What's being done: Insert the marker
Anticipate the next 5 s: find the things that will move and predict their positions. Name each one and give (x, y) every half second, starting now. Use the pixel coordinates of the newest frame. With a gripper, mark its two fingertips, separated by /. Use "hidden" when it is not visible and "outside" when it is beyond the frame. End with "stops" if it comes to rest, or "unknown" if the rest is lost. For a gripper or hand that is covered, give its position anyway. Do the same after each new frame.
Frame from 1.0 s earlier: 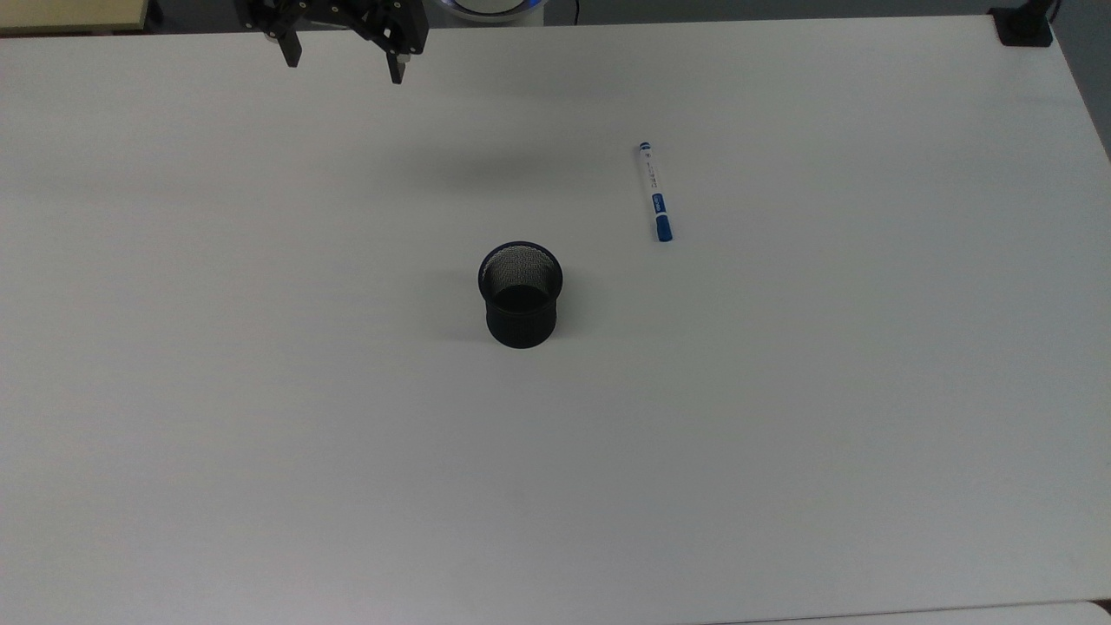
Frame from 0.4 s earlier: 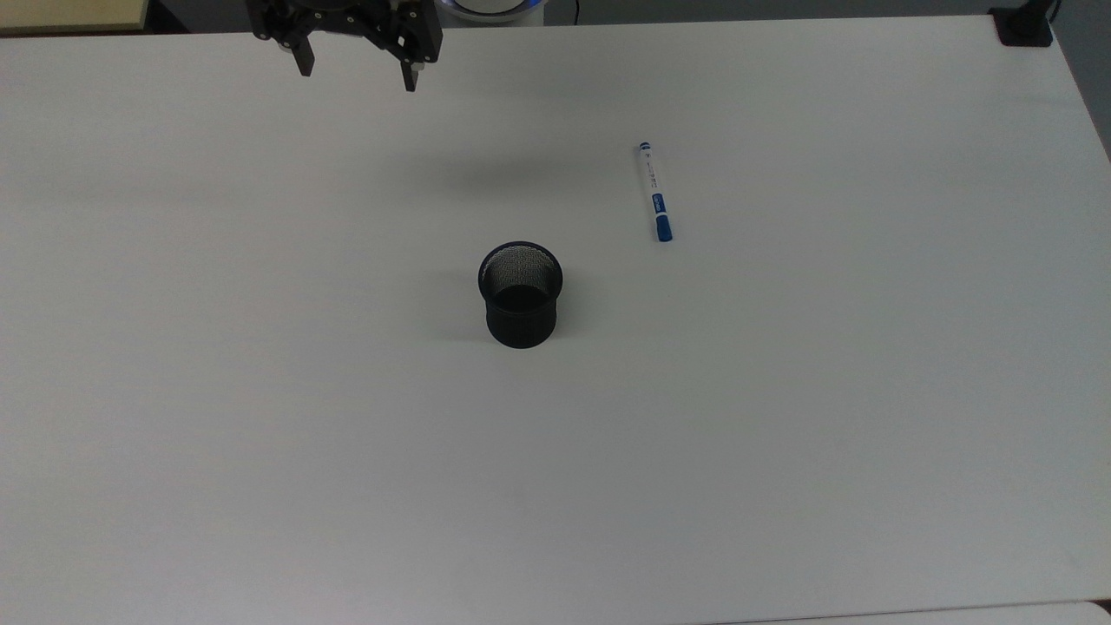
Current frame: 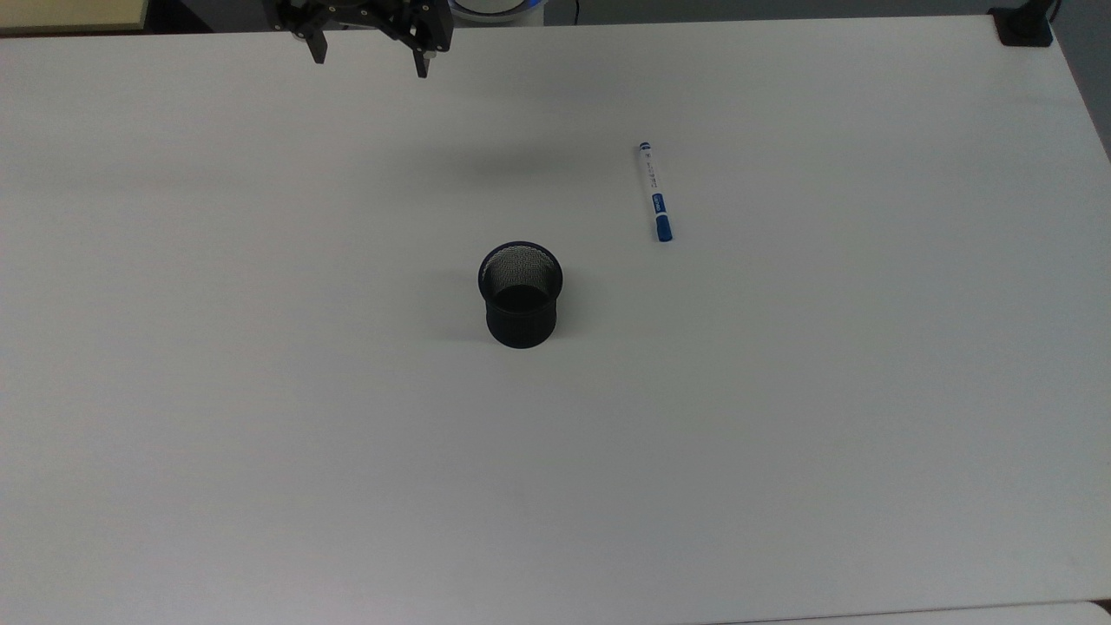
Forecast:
blue and white marker: (654, 191) (654, 191) (654, 191) (654, 191) (654, 191) (654, 191) (654, 191) (653, 194) (649, 190) (639, 177) (592, 176)
gripper: (327, 57)/(420, 70) (347, 69)/(439, 77) (394, 100)/(485, 100) (497, 133)/(581, 121) (579, 186)/(655, 171) (629, 213)/(691, 195) (646, 232)/(690, 219) (662, 233)/(686, 226) (665, 233)/(677, 230) (654, 218)/(668, 215) (592, 205)/(609, 204)

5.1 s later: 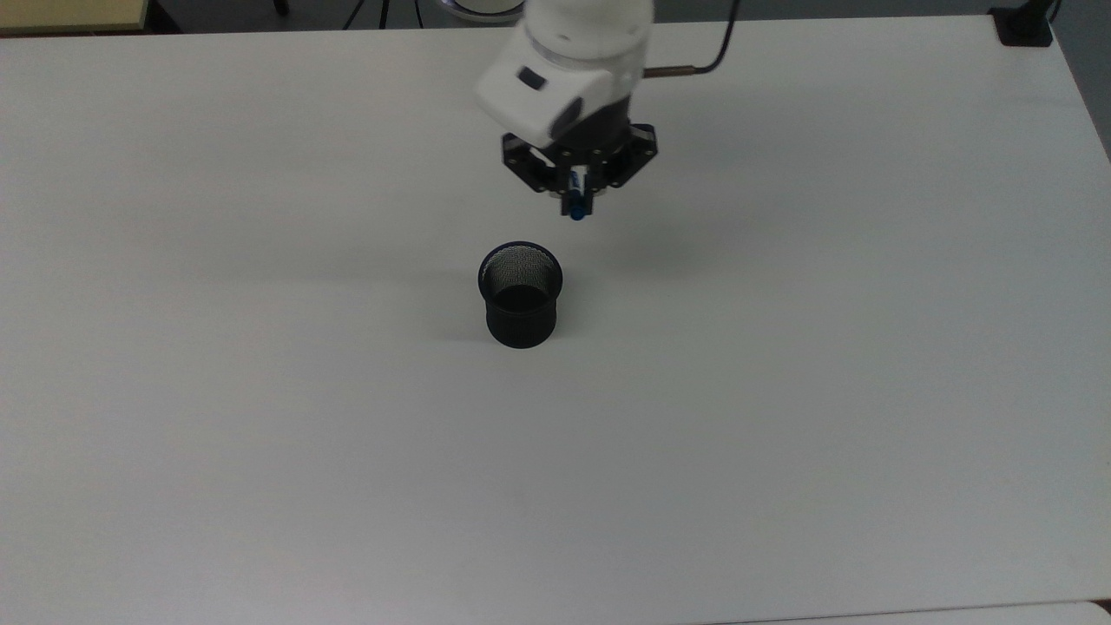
blue and white marker: (578, 177) (509, 201) (455, 235) (444, 247) (472, 262) (514, 292) stops
gripper: (570, 207)/(587, 206) (502, 229)/(521, 229) (442, 273)/(460, 275) (437, 278)/(455, 280) (476, 288)/(493, 291) (501, 315)/(518, 319) (491, 314)/(528, 322) (482, 284)/(530, 296) (455, 127)/(529, 127) (373, 77)/(465, 86) (342, 63)/(434, 75)

